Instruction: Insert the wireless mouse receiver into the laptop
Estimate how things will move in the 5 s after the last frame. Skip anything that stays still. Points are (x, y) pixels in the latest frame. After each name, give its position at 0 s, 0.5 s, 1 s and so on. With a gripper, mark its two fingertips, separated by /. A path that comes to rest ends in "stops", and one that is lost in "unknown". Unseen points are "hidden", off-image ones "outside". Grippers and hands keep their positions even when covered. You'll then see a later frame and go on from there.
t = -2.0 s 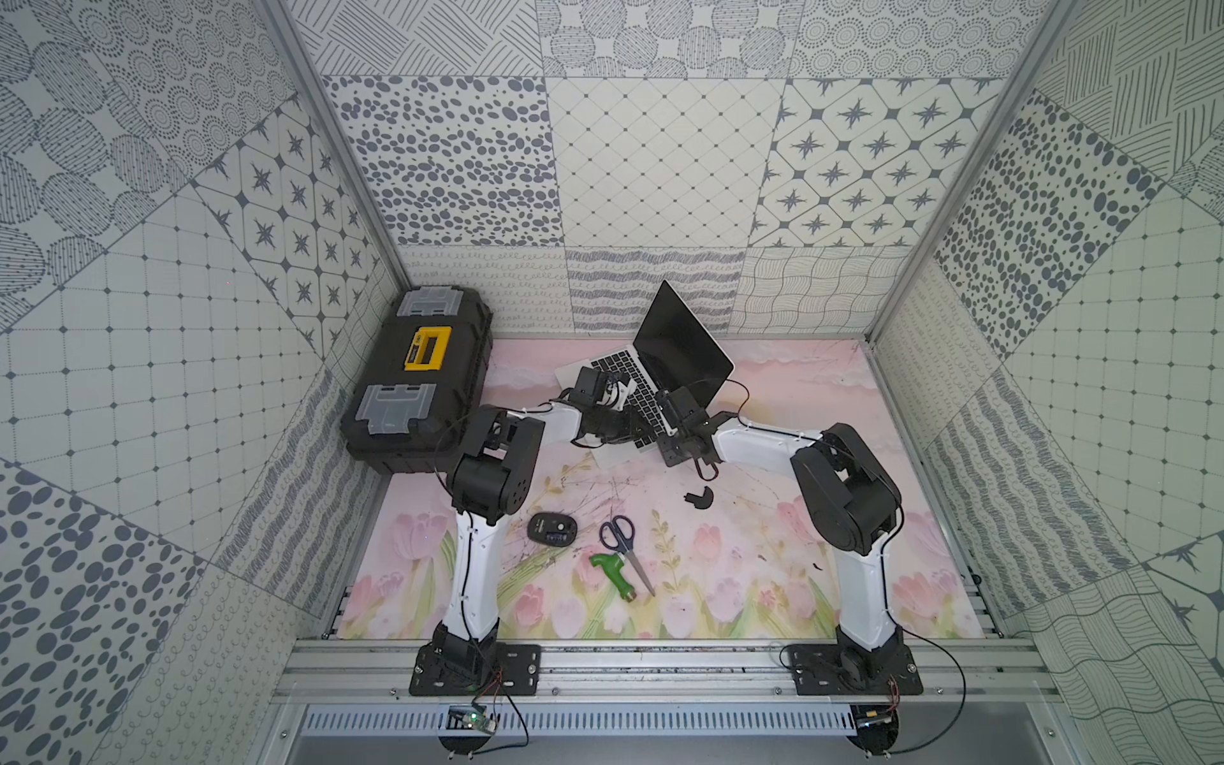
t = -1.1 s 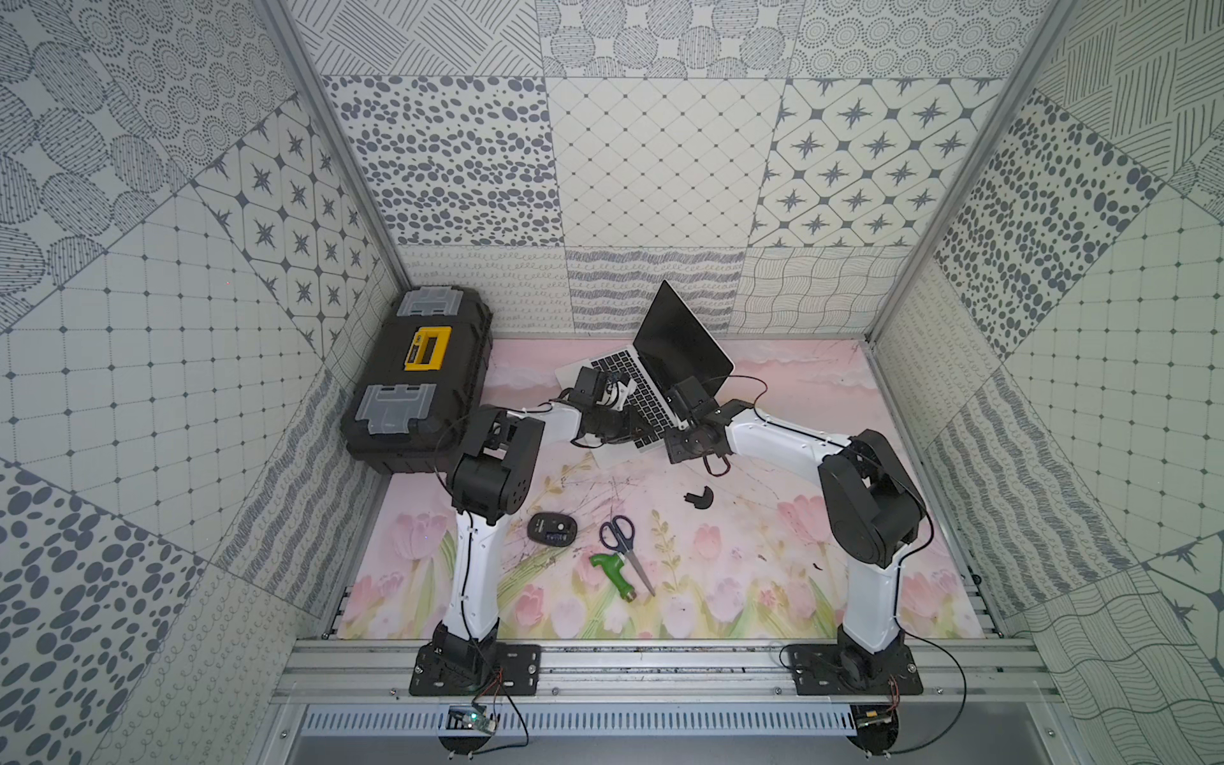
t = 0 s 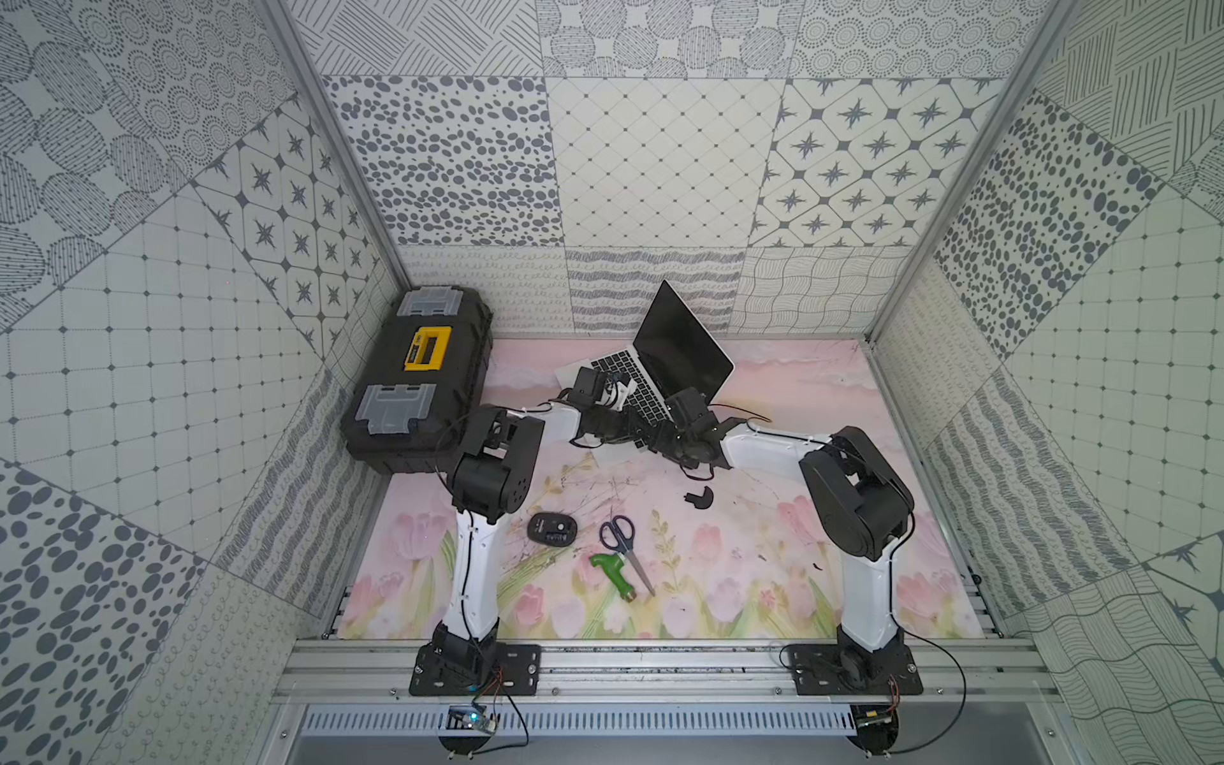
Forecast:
black mouse battery cover: (700, 499) (700, 499) (700, 499) hidden hidden hidden hidden (698, 492) (692, 465) stops
robot's left gripper: (651, 436)/(654, 435) (651, 436)/(655, 435) (639, 436)/(651, 434) (636, 482)/(653, 478) (649, 507)/(666, 502) (669, 507)/(683, 501) (690, 507)/(698, 503) (696, 501)/(697, 501) (679, 462)/(679, 462) stops
robot's right gripper: (650, 439)/(671, 450) (651, 437)/(670, 447) (680, 453)/(708, 466) (696, 486)/(722, 495) (701, 488)/(720, 495) (706, 494)/(717, 498) (708, 494)/(716, 498) (707, 492)/(731, 502) (708, 463)/(736, 468) (688, 466)/(696, 467) (689, 460)/(689, 460)

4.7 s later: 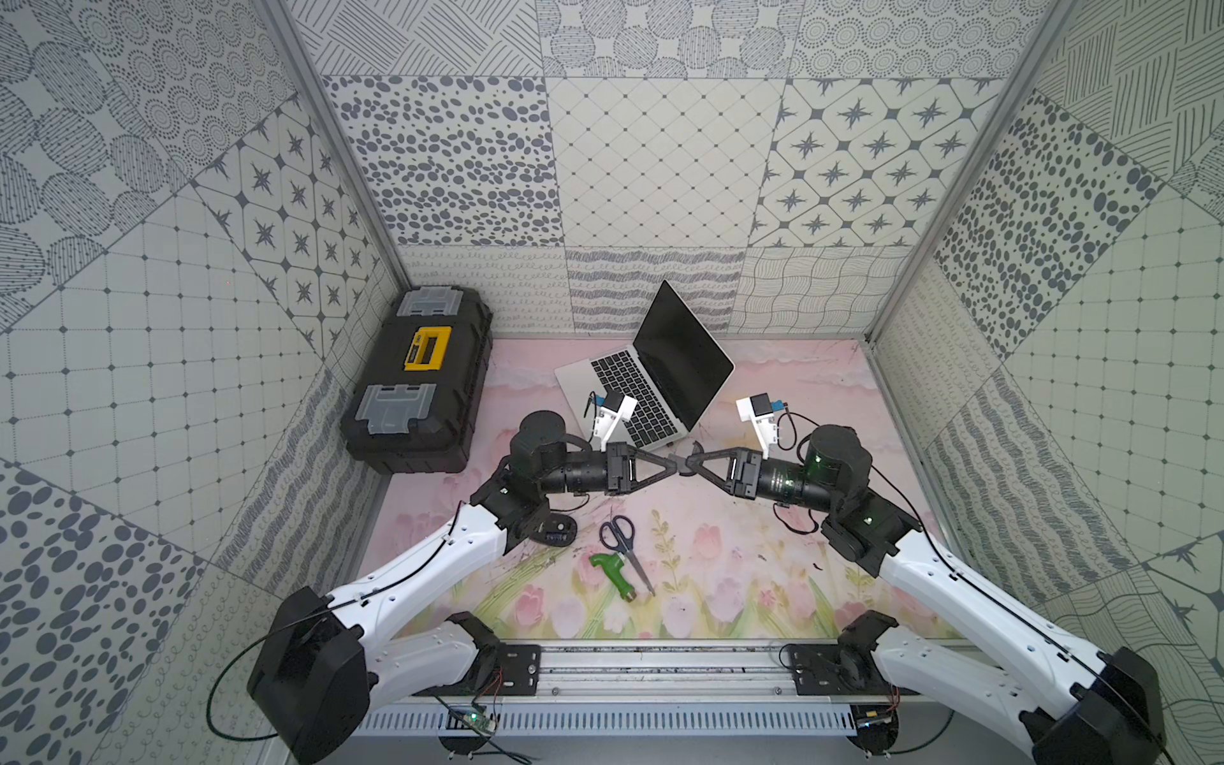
black wireless mouse: (553, 528) (553, 528) hidden hidden (553, 528) (556, 527) (560, 526) (642, 514) (697, 547) (711, 553) (719, 557)
black mouse battery cover: (690, 461) (696, 467) (700, 518) (686, 536) (672, 553) (676, 554) (685, 551) (723, 528) (732, 539) (733, 546) (736, 551)
robot's left gripper: (675, 467)/(675, 467) (664, 475)/(678, 471) (587, 492)/(621, 521) (531, 517)/(551, 564) (522, 504)/(531, 552) (541, 509)/(544, 551) (550, 515)/(553, 544) (636, 504)/(640, 534) (681, 546)/(685, 574) (699, 546)/(701, 574) (707, 544)/(707, 574)
robot's right gripper: (688, 461)/(691, 462) (695, 466)/(695, 466) (699, 519)/(701, 519) (673, 557)/(675, 556) (667, 557)/(668, 556) (669, 561)/(670, 560) (684, 550)/(686, 550) (725, 524)/(726, 525) (731, 536)/(732, 537) (729, 543)/(730, 545) (730, 548)/(732, 549)

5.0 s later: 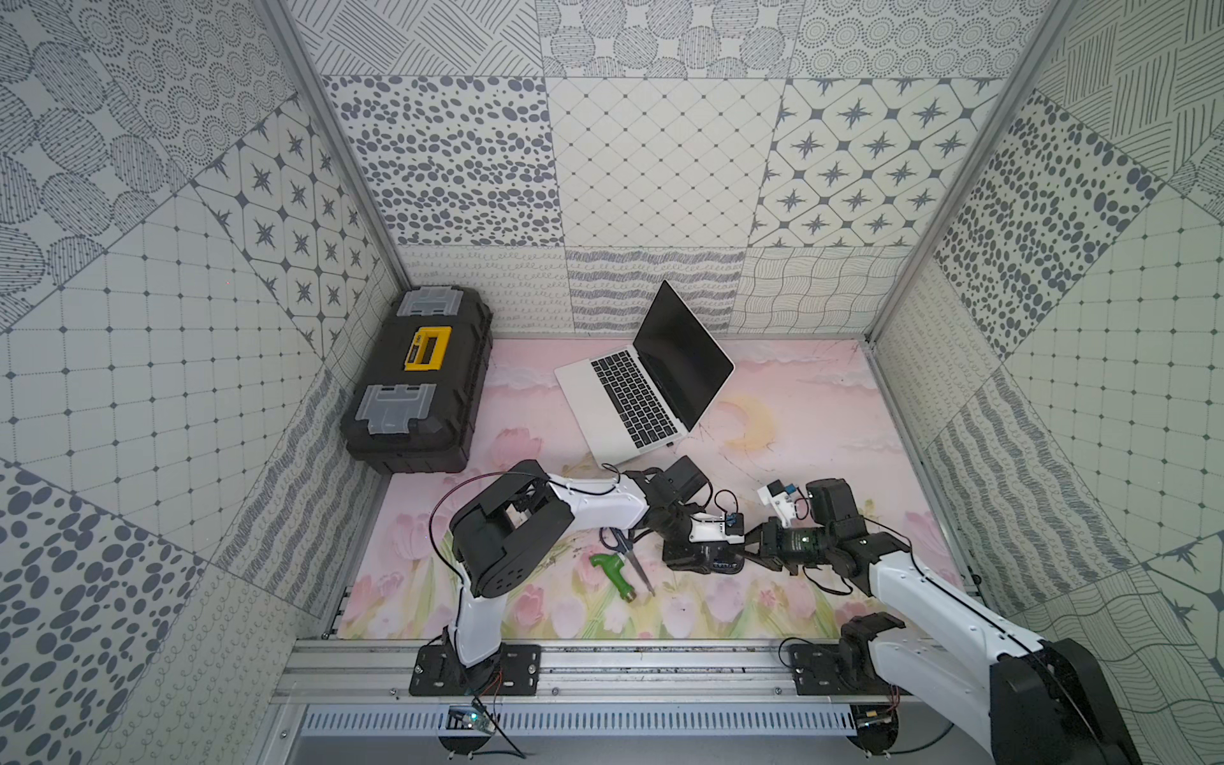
robot's right gripper: (730, 548)/(732, 549) (731, 552)/(733, 553) (729, 553)/(731, 554) (729, 550)/(736, 554) (735, 552)/(753, 561) stops

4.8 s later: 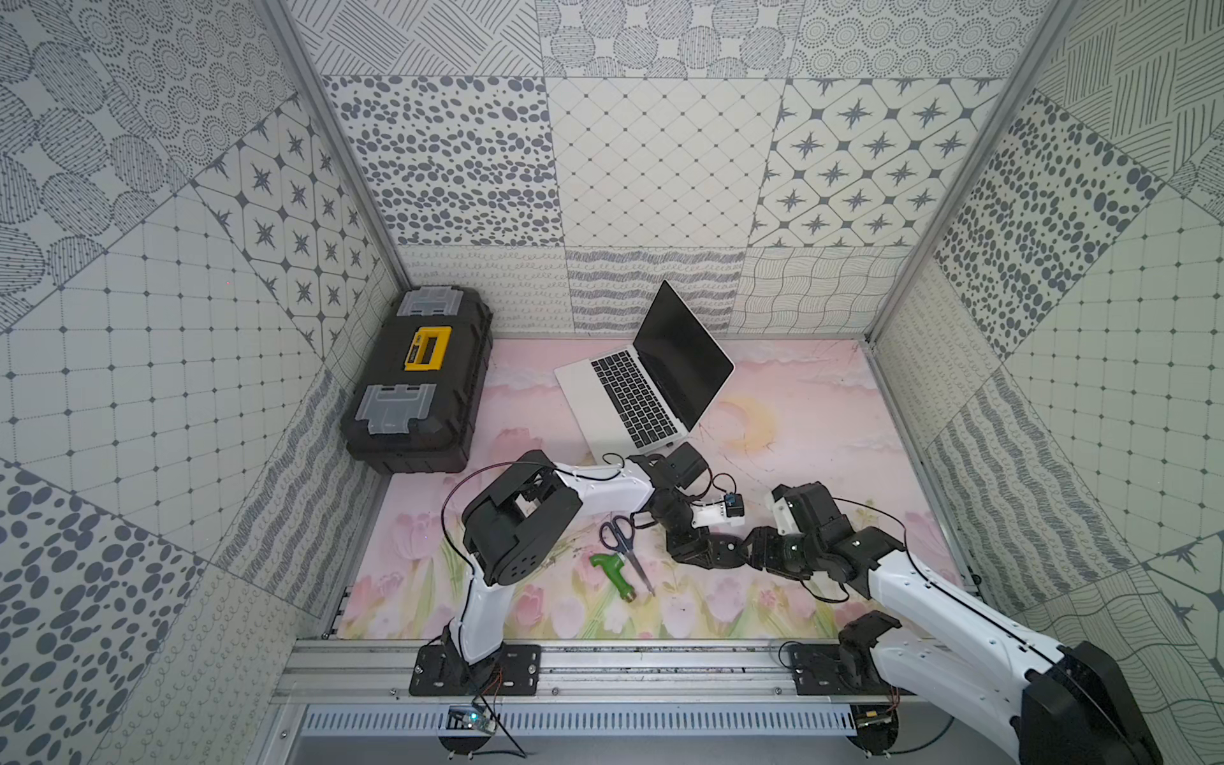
black wireless mouse: (723, 551) (723, 551) (723, 551) (723, 551) (721, 551) (706, 516) (713, 489) (723, 465) (718, 470) (712, 467) (691, 478)
black mouse battery cover: (734, 551) (734, 551) (734, 551) (734, 551) (733, 551) (718, 513) hidden hidden hidden hidden hidden
robot's left gripper: (707, 544)/(710, 569) (707, 545)/(710, 570) (707, 545)/(710, 570) (707, 545)/(711, 570) (707, 546)/(711, 570) (691, 517)/(703, 537) (709, 483)/(720, 491) (721, 478)/(725, 483) (716, 484)/(720, 490) (689, 488)/(697, 496) (604, 459)/(629, 461)
robot's right gripper: (736, 553)/(756, 559) (726, 552)/(741, 557) (724, 551)/(750, 560) (746, 550)/(756, 553) (736, 549)/(743, 551) (731, 515)/(760, 522) (716, 476)/(730, 470) (712, 462)/(715, 457) (707, 466)/(712, 461) (700, 464)/(710, 458) (665, 486)/(684, 466)

